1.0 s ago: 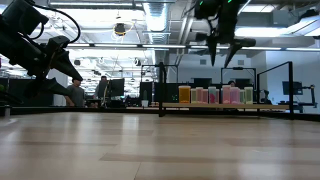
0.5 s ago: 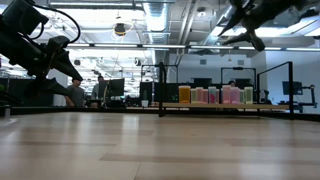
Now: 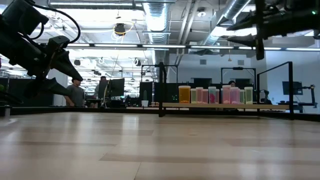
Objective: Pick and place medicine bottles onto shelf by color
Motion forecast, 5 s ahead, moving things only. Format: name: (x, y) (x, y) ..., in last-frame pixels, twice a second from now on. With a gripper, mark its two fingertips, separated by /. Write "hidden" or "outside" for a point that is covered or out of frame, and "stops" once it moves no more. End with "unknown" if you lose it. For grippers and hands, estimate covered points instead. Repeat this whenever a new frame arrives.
robot's left gripper: (73, 95)/(82, 81) (73, 95)/(82, 81) (73, 95)/(82, 81) (73, 95)/(82, 81) (73, 95)/(82, 81) (73, 95)/(82, 81) (76, 92)/(82, 82) (79, 73)/(85, 69) (80, 53)/(86, 44) (81, 51)/(86, 42) (81, 57)/(86, 49)
robot's right gripper: (224, 28)/(226, 38) (242, 27)/(240, 38) (243, 37)/(242, 48) (242, 56)/(243, 67) stops

